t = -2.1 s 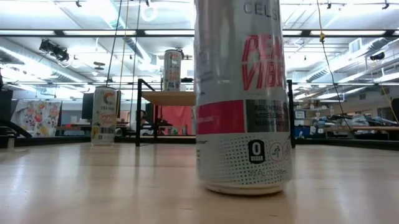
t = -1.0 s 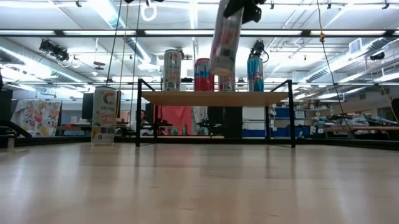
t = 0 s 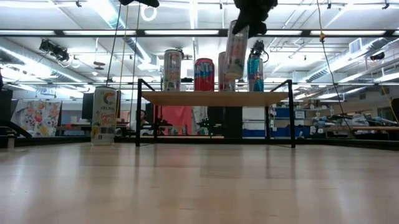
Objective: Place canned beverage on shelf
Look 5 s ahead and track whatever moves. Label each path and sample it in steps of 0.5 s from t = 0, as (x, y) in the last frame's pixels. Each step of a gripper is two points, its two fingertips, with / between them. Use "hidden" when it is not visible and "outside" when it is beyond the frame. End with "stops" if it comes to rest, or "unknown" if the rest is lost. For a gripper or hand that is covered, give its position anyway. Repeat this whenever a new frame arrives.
silver and pink Celsius can: (237, 50) (233, 56) (230, 63) (227, 68) (227, 68) (226, 68) (226, 68) (228, 67) (229, 66) stops
robot's right gripper: (233, 28)/(238, 38) (229, 46)/(234, 54) (225, 44)/(231, 54) (225, 45)/(232, 55) (228, 48)/(235, 56) (222, 41)/(229, 50) (222, 42)/(228, 49) (225, 43)/(230, 50) (230, 41)/(235, 49) (227, 39)/(232, 47) (227, 39)/(232, 47)

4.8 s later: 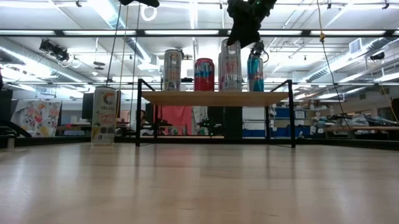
robot's left gripper: (158, 6)/outside (158, 6)/outside (158, 6)/outside (158, 6)/outside (159, 6)/outside (159, 7)/outside (159, 8)/outside outside outside outside outside
robot's right gripper: (227, 39)/(232, 47) (227, 37)/(231, 46) (224, 36)/(229, 45) (229, 18)/(234, 29) outside outside outside outside outside outside outside

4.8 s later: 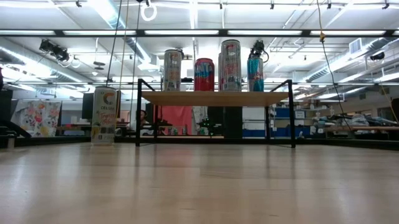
robot's left gripper: outside (164, 11)/outside (154, 36)/(155, 9) (140, 47)/(140, 21) (78, 28)/outside (4, 15)/outside outside outside outside outside outside

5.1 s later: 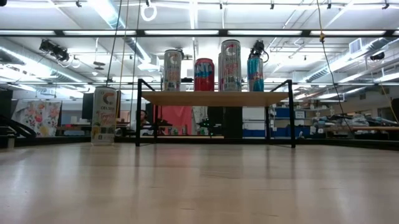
blue Red Bull can: hidden hidden hidden (54, 96) (127, 104) (149, 107) (153, 109) (156, 110) (159, 110) stops
robot's left gripper: outside outside outside (67, 66)/(34, 45) (145, 81)/(133, 70) (163, 85)/(152, 77) (162, 86)/(150, 76) (159, 87)/(142, 77) (158, 89)/(145, 81) (127, 87)/(111, 78) (108, 40)/(91, 24)
robot's right gripper: outside outside outside outside outside outside outside outside outside outside outside/(217, 19)

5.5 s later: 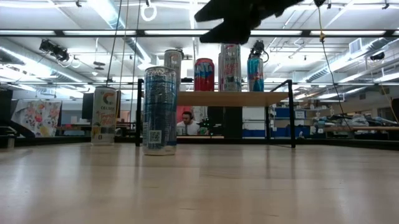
blue Red Bull can: (160, 111) (160, 111) (160, 111) (160, 111) (160, 111) (160, 111) (159, 110) (158, 105) (163, 92) (180, 85) (198, 76)
robot's left gripper: outside outside (80, 1)/outside stops
robot's right gripper: (195, 12)/(200, 36) (194, 30)/(201, 51) (167, 40)/(176, 57) (157, 74)/(167, 87) (154, 71)/(164, 84) (151, 72)/(159, 85) (147, 80)/(156, 91) (145, 80)/(156, 87) (150, 66)/(167, 73) (167, 64)/(187, 70) (190, 56)/(210, 61)

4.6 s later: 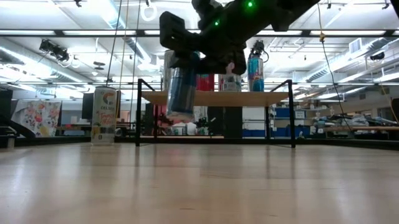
blue Red Bull can: (183, 84) (201, 74) (207, 44) (207, 28) (224, 31) (244, 34) (256, 31) (261, 42) (264, 45) (266, 53) (265, 56)
robot's right gripper: (172, 61)/(191, 68) (192, 53)/(212, 58) (196, 17)/(217, 20) (194, 3)/(214, 6) (199, 0)/(220, 3) (236, 7)/(254, 11) (244, 7)/(261, 8) (252, 20)/(269, 22) (253, 24)/(270, 25) (256, 33)/(273, 34) (254, 36)/(272, 37)

